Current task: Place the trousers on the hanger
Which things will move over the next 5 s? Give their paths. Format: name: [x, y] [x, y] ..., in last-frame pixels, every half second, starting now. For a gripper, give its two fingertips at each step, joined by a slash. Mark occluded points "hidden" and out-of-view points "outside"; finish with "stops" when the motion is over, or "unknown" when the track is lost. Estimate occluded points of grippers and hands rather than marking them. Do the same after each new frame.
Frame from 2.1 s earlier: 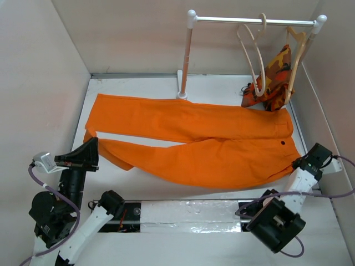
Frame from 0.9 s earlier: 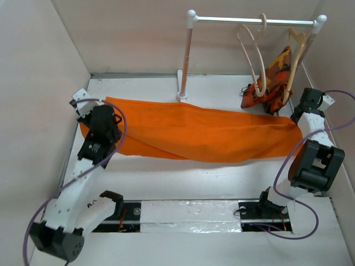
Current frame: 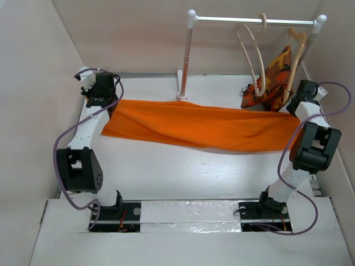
orange trousers: [200, 125] [199, 126] [195, 127] [196, 124] [196, 123] [196, 123] [196, 123] [198, 122] [197, 125] [179, 134] [179, 134]
robot's left gripper: [91, 99]/[92, 98] [79, 117]/[81, 115] [88, 107]/[89, 106] [99, 100]/[100, 99] [90, 103]/[99, 98] [99, 123]/[109, 113] [104, 138]/[112, 127] [107, 128]/[109, 126] [103, 133]/[105, 132] [94, 131]/[102, 123] [176, 122]/[178, 122]
robot's right gripper: [296, 114]/[296, 114] [293, 114]/[293, 114] [291, 113]/[291, 113] [288, 113]/[288, 113] [289, 98]/[298, 106] [264, 119]/[264, 119] [236, 115]/[236, 115] [216, 120]/[216, 120] [210, 135]/[215, 135] [221, 138]/[223, 137] [265, 136]/[267, 137]

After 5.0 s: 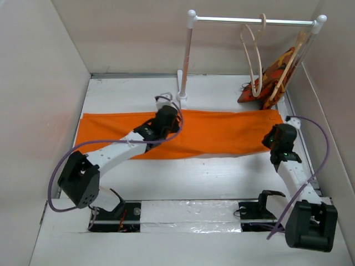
orange trousers: [179, 134] [179, 134] [179, 134] [176, 135] [162, 137] [154, 137] [168, 133] [176, 138] [171, 141] [160, 146] [158, 150]
robot's left gripper: [176, 123]/[178, 122] [187, 144]/[189, 145] [183, 141]/[185, 142] [174, 133]/[177, 133] [166, 133]/[168, 132] [168, 145]/[170, 144] [195, 151]/[197, 151] [204, 150]/[210, 151] [138, 125]/[143, 123] [113, 131]/[118, 127] [124, 131]/[129, 127]
robot's right gripper: [265, 136]/[267, 137] [277, 134]/[287, 147] [277, 132]/[283, 143] [279, 139]/[279, 139] [233, 131]/[233, 131] [203, 105]/[203, 105] [232, 82]/[233, 82] [229, 84]/[229, 84] [180, 91]/[180, 90] [122, 127]/[126, 123] [155, 134]/[155, 134]

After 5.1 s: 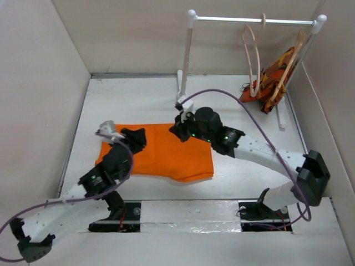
beige plastic hanger: [254, 55] [254, 55] [254, 55] [255, 54] [262, 48] [246, 90] [230, 119] [227, 123] [224, 127] [223, 136] [216, 145]
robot's left gripper: [138, 132]/[144, 129] [177, 131]/[178, 131] [183, 129]/[185, 130] [185, 130]/[188, 130] [185, 132]/[189, 132] [185, 130]/[192, 132] [205, 117]/[216, 119] [214, 111]/[226, 114] [224, 108]/[227, 108] [210, 123]/[212, 123] [201, 132]/[202, 132]
robot's right gripper: [168, 130]/[168, 130] [250, 73]/[252, 73] [249, 66]/[260, 65] [259, 69]/[259, 69] [266, 65]/[266, 65] [247, 106]/[247, 106] [235, 135]/[236, 135] [231, 139]/[231, 139] [228, 140]/[229, 140] [220, 148]/[234, 143] [214, 149]/[219, 146]

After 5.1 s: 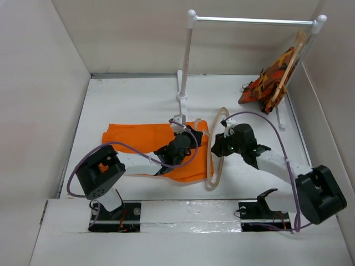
orange trousers: [158, 151] [158, 151] [172, 149] [189, 147] [191, 148] [190, 149] [189, 147] [190, 145] [195, 142] [195, 137] [198, 129]
beige plastic hanger: [215, 146] [211, 147] [203, 146] [193, 146] [187, 146] [186, 145] [185, 139] [189, 131] [196, 128] [196, 120] [200, 110]
robot's left gripper: [200, 133]/[202, 132] [193, 135]/[195, 135] [185, 133]/[187, 132] [177, 135]/[179, 135] [171, 135]/[173, 135] [170, 132]/[173, 132] [175, 127]/[177, 127] [184, 113]/[187, 113] [190, 113]/[192, 113] [194, 106]/[196, 107] [190, 84]/[205, 86]
robot's right gripper: [211, 150]/[216, 147] [203, 152]/[206, 151] [216, 145]/[216, 145] [239, 139]/[239, 139] [242, 140]/[242, 140] [241, 143]/[241, 143] [236, 141]/[248, 141] [202, 131]/[212, 125] [184, 137]/[190, 135] [183, 133]/[184, 134] [190, 123]/[191, 123]

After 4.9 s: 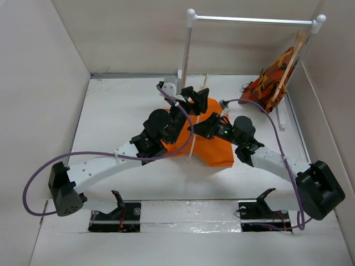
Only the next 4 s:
orange trousers: [199, 133] [204, 109] [216, 84] [222, 74] [226, 76] [223, 79] stops
beige plastic hanger: [198, 115] [209, 88] [219, 62] [226, 48] [228, 50] stops
robot's left gripper: [193, 87]/[208, 88] [163, 85]/[177, 85] [168, 112]/[181, 112] [170, 126]/[182, 126] [171, 127]/[183, 127] [172, 128]/[184, 128] [169, 127]/[182, 127] [164, 126]/[177, 125] [155, 133]/[168, 132]
robot's right gripper: [188, 127]/[189, 127] [197, 95]/[198, 96] [206, 63]/[206, 65] [213, 52]/[213, 53] [218, 52]/[218, 54] [224, 56]/[226, 61] [230, 67]/[235, 70] [226, 97]/[235, 95] [223, 134]/[234, 131]

